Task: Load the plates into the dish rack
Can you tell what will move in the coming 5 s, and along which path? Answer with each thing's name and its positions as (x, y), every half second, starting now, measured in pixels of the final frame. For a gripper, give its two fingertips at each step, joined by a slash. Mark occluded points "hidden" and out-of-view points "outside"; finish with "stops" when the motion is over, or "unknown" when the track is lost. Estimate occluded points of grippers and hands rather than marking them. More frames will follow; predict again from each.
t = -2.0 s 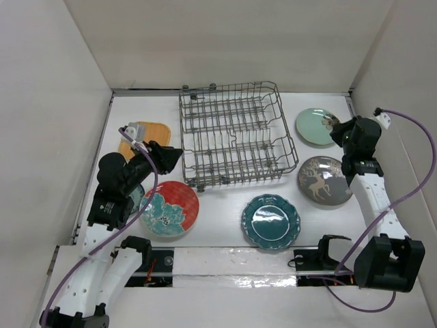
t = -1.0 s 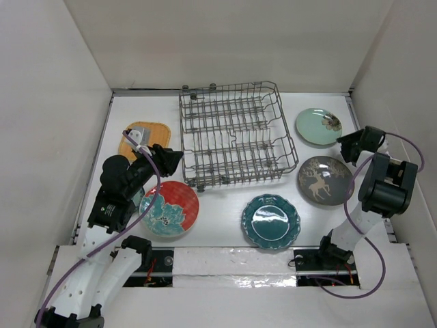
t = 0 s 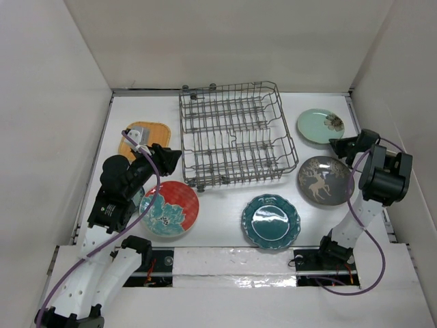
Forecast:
light green flower plate: (320, 126) (318, 69) (274, 93) (273, 112) (271, 116) (270, 120) stops
gray reindeer plate: (326, 180) (326, 180) (326, 180) (326, 180) (326, 180) (326, 180) (326, 180) (326, 180) (322, 174) (323, 167) (351, 135)
robot's right gripper: (331, 139)/(331, 139) (333, 84)/(333, 84) (289, 98)/(289, 98) (289, 108)/(289, 108) (281, 115)/(281, 115) (272, 110)/(281, 111) (343, 142)/(343, 142) (347, 181)/(353, 200) (330, 181)/(333, 197) (329, 183)/(329, 183) (361, 161)/(361, 161)

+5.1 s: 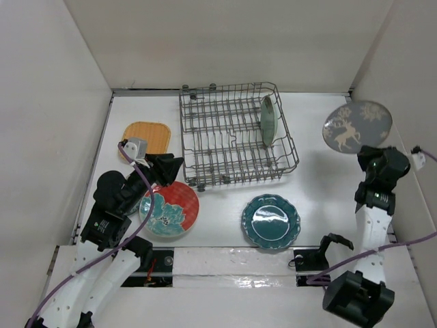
gray reindeer plate: (357, 127) (261, 72) (259, 106) (261, 117) stops
teal scalloped plate: (270, 221) (270, 221) (270, 221) (270, 221) (270, 221) (270, 221) (270, 221) (270, 222) (266, 224) (247, 227) (236, 224)
robot's left gripper: (174, 154)/(182, 157) (172, 154)/(181, 157) (171, 154)/(179, 157) (170, 154)/(179, 157) (171, 154)/(179, 157) (171, 154)/(180, 157) (174, 155)/(177, 155) (173, 155)/(175, 156) (172, 155)/(175, 156) (170, 154)/(172, 155) (167, 153)/(170, 153)
robot's right gripper: (364, 145)/(364, 145) (283, 80)/(283, 80) (268, 101)/(268, 101) (269, 109)/(269, 109) (264, 118)/(264, 118) (260, 108)/(272, 109) (280, 171)/(280, 171) (287, 191)/(303, 204) (274, 198)/(289, 208) (262, 222)/(268, 224) (252, 225)/(252, 225)

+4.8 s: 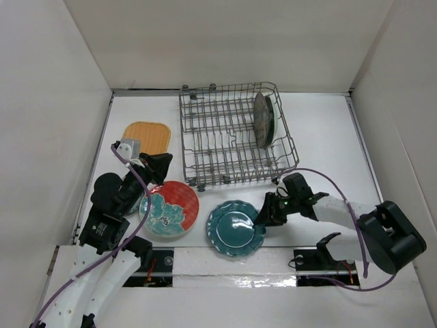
teal scalloped plate: (236, 228) (236, 219) (244, 190) (248, 131) hidden (255, 121) stops
robot's right gripper: (254, 223)/(258, 225) (252, 220)/(252, 220) (265, 190)/(265, 190) (263, 124)/(263, 124) (260, 104)/(261, 104) (258, 109)/(258, 109) (254, 116)/(260, 116) (255, 112)/(257, 112) (205, 212)/(217, 211) (189, 212)/(198, 216) (190, 213)/(190, 213)

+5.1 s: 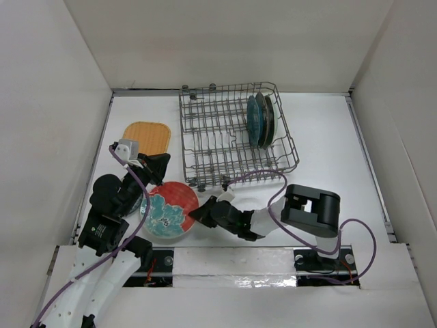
red plate with teal flower: (169, 210) (170, 207) (182, 169) (209, 124) (232, 116) (239, 119) stops
robot's left gripper: (167, 153)/(169, 154) (143, 152)/(150, 153) (133, 153)/(141, 153) (135, 154)/(144, 155) (136, 154)/(145, 155) (138, 153)/(147, 154) (143, 151)/(152, 151) (146, 150)/(151, 150) (121, 157)/(126, 156) stops
robot's right gripper: (190, 213)/(190, 214) (192, 216)/(192, 216) (190, 173)/(191, 173) (242, 112)/(243, 112) (252, 106)/(253, 106) (250, 116)/(251, 116) (243, 119)/(251, 119) (223, 113)/(224, 113) (144, 172)/(152, 169) (137, 196)/(151, 191) (138, 199)/(142, 198)

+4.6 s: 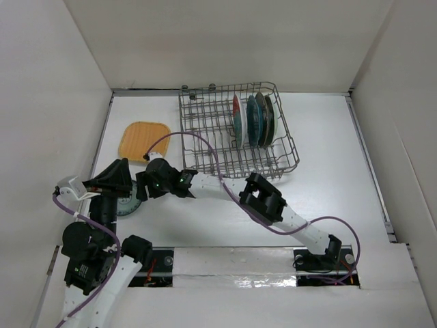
small blue patterned plate: (124, 197) (126, 200) (127, 198) (137, 160) (218, 113) hidden hidden hidden (227, 127) stops
robot's left gripper: (118, 159)/(124, 157) (120, 158)/(126, 157) (118, 158)/(124, 157) (115, 159)/(121, 158) (121, 159)/(128, 158) (126, 159)/(133, 159) (127, 158)/(134, 158) (138, 154)/(144, 153) (159, 149)/(162, 148) (145, 156)/(151, 144) (141, 172)/(145, 160)
robot's right gripper: (138, 198)/(152, 193) (140, 199)/(140, 199) (144, 197)/(144, 197) (158, 155)/(158, 155) (239, 119)/(239, 119) (240, 129)/(240, 129) (234, 130)/(237, 130) (222, 133)/(233, 133) (205, 155)/(205, 155) (211, 185)/(221, 179) (217, 192)/(226, 184)

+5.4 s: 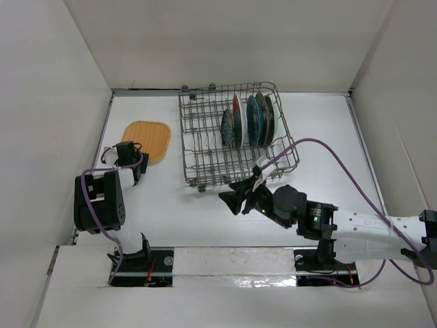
square woven bamboo plate: (145, 141) (142, 139) (154, 140) (180, 151) (192, 158) (201, 127) (215, 110) hidden hidden hidden hidden
robot's left gripper: (144, 160)/(145, 155) (135, 154)/(136, 152) (122, 152)/(124, 150) (154, 150)/(156, 149) (159, 143)/(161, 143) (125, 134)/(147, 130) (157, 147)/(159, 147) (158, 149)/(162, 149) (157, 149)/(162, 149) (157, 149)/(162, 149) (154, 149)/(166, 149)
robot's right gripper: (219, 192)/(228, 184) (215, 190)/(232, 178) (202, 157)/(220, 148) (200, 143)/(213, 137) (205, 152)/(205, 150) (220, 130)/(222, 129) (231, 110)/(235, 110) (227, 113)/(230, 113) (223, 120)/(226, 120) (221, 122)/(225, 122) (211, 125)/(231, 124)

